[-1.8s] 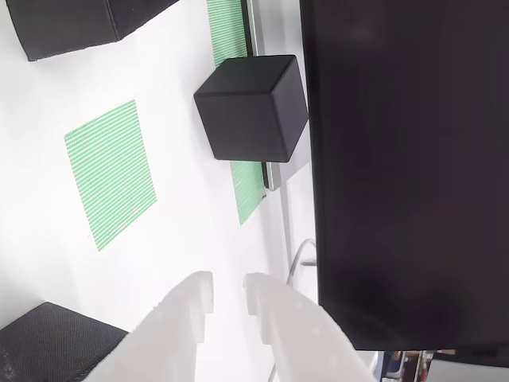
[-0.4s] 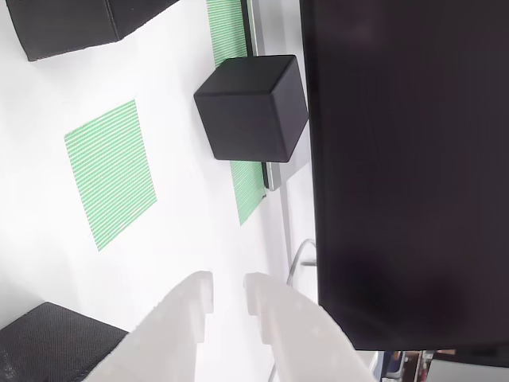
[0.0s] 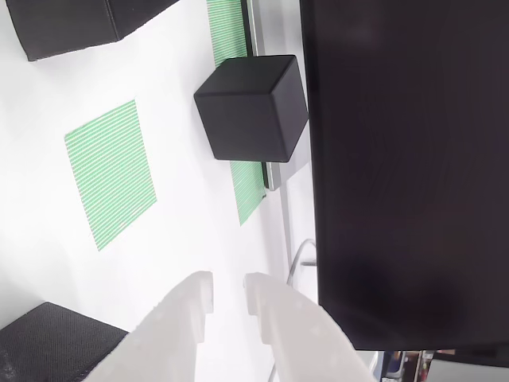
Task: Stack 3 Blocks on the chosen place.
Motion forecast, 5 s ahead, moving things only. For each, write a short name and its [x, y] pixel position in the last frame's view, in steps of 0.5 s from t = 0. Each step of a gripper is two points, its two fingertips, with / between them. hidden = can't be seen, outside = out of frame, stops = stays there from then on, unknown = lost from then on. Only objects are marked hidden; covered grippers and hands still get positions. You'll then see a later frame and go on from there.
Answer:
smooth black cube: [251, 109] [251, 109] [252, 116] [226, 46] [257, 28] [330, 95] [333, 170] [329, 238] [327, 272] [324, 290] [308, 272]
black cube with textured face: [52, 368] [52, 368] [52, 375] [20, 345] [0, 328] hidden hidden hidden hidden hidden hidden
white gripper: [207, 272]/[251, 274] [207, 272]/[251, 274] [207, 272]/[251, 274] [207, 272]/[251, 274] [207, 272]/[290, 270] [207, 272]/[385, 266] [207, 272]/[457, 273] [207, 272]/[484, 279] [207, 271]/[472, 276] [206, 271]/[456, 273] [202, 271]/[421, 269]

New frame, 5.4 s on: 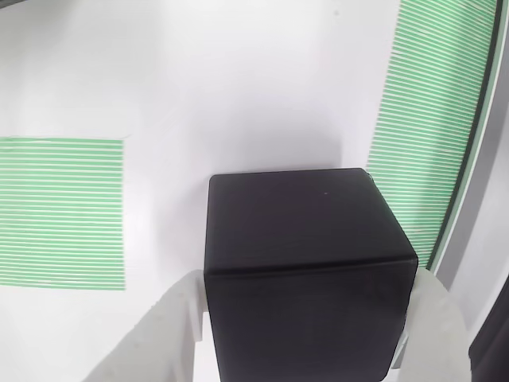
smooth black cube: [307, 273] [307, 273] [307, 273] [307, 275] [308, 276] [308, 273] [304, 294] [296, 330] [288, 367] [259, 325] [233, 231]
larger black cube with seam: [0, 0] [118, 7] [213, 17] [243, 18] [260, 15] [274, 4] [286, 49] [297, 132] [308, 214] [313, 248] [314, 251]
black cube with textured face: hidden [25, 344] [64, 366] [59, 373] [52, 364] [52, 347] [49, 349] [43, 362] [38, 376] [28, 348] [22, 291]
white gripper: [201, 271]/[421, 268] [201, 271]/[421, 268] [201, 271]/[421, 268] [201, 271]/[421, 268] [202, 271]/[425, 269] [205, 271]/[437, 269] [204, 271]/[439, 270] [202, 271]/[435, 270] [199, 271]/[431, 270] stops

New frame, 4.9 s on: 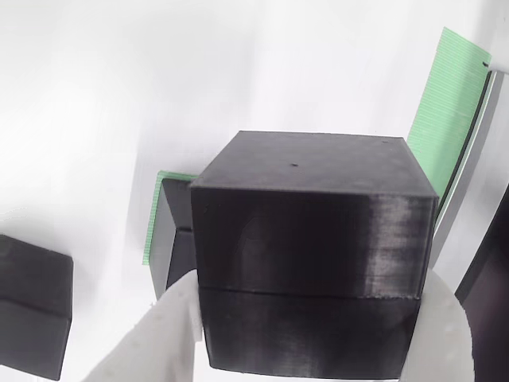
smooth black cube: [225, 251] [262, 153] [290, 167] [295, 163] [310, 138] [330, 79] [367, 124] [430, 323] [439, 374] [397, 377] [315, 341]
larger black cube with seam: [314, 251] [314, 251] [314, 247] [316, 240] [338, 210] [378, 144] [402, 105] hidden hidden hidden hidden
black cube with textured face: [18, 304] [38, 239] [45, 248] [43, 249] [56, 216] [92, 128] [166, 114] [298, 210] [319, 253] [310, 268] [309, 269]
white gripper: [198, 271]/[428, 269] [198, 271]/[428, 269] [198, 271]/[429, 269] [201, 271]/[436, 270] [206, 271]/[446, 270] [207, 271]/[448, 270] [207, 271]/[451, 271] [207, 271]/[454, 273] [204, 271]/[437, 271] [202, 270]/[422, 268] [201, 270]/[420, 267]

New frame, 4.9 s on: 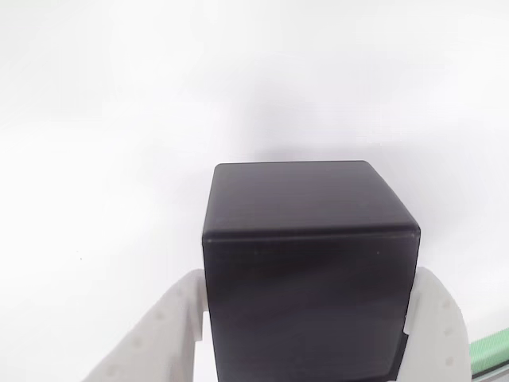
smooth black cube: [342, 374] [209, 209] [95, 144] hidden hidden hidden hidden hidden hidden hidden [162, 0]
larger black cube with seam: hidden [231, 298] [130, 207] [156, 141] [183, 75] [205, 28] [221, 11] [234, 6] [237, 9] [220, 30] [227, 66]
black cube with textured face: [309, 269] [309, 269] [309, 269] [309, 269] [309, 270] [313, 225] [324, 130] [348, 105] [354, 107] [338, 144] [333, 192]
white gripper: [201, 270]/[420, 267] [201, 270]/[420, 267] [201, 270]/[420, 267] [201, 270]/[420, 268] [201, 270]/[420, 268] [203, 270]/[427, 269] [208, 271]/[443, 270] [208, 271]/[454, 272] [208, 271]/[457, 272] [208, 271]/[441, 271] [208, 271]/[374, 266]

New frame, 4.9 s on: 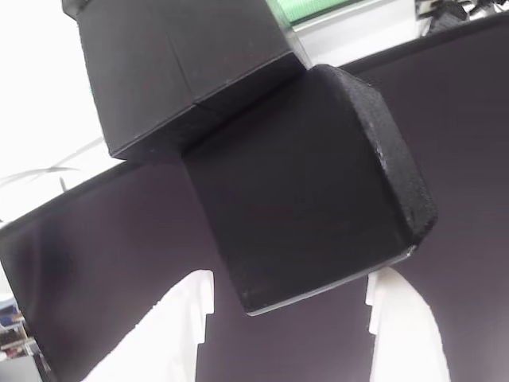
smooth black cube: [119, 0] [331, 0] hidden hidden hidden hidden hidden hidden hidden hidden hidden
larger black cube with seam: [189, 62] [379, 83] [433, 24] [439, 11] hidden hidden hidden hidden hidden hidden hidden
black cube with textured face: [310, 187] [423, 214] [340, 44] [257, 0] [305, 35] [383, 79] [439, 121] [408, 160] [392, 200] [355, 215] [317, 222]
white gripper: [208, 271]/[376, 267] [208, 271]/[366, 265] [208, 271]/[350, 265] [208, 271]/[346, 265] [208, 270]/[380, 267] [208, 270]/[422, 269] [208, 270]/[460, 273] [208, 270]/[484, 278] [207, 271]/[499, 282] [207, 271]/[474, 277] [200, 270]/[432, 270]

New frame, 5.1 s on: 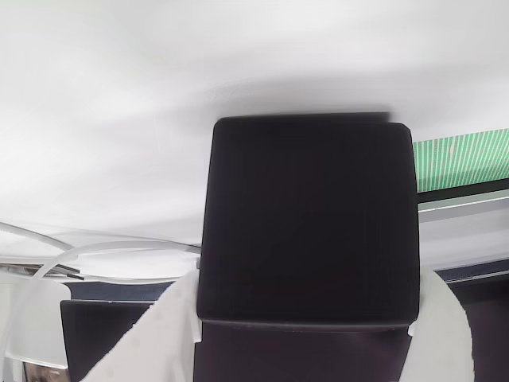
smooth black cube: hidden hidden hidden hidden hidden hidden hidden hidden hidden [144, 163] [244, 165]
larger black cube with seam: hidden hidden hidden hidden hidden [354, 49] [352, 38] hidden hidden [229, 170] [350, 167]
black cube with textured face: [309, 224] [309, 224] [309, 224] [310, 224] [311, 224] [314, 221] [308, 168] [208, 12] [91, 66] [346, 215] [489, 211]
white gripper: [199, 270]/[423, 268] [198, 270]/[423, 269] [197, 270]/[423, 269] [198, 270]/[424, 269] [199, 270]/[425, 269] [200, 271]/[429, 269] [202, 270]/[437, 269] [208, 269]/[391, 268] [208, 271]/[251, 273] stops

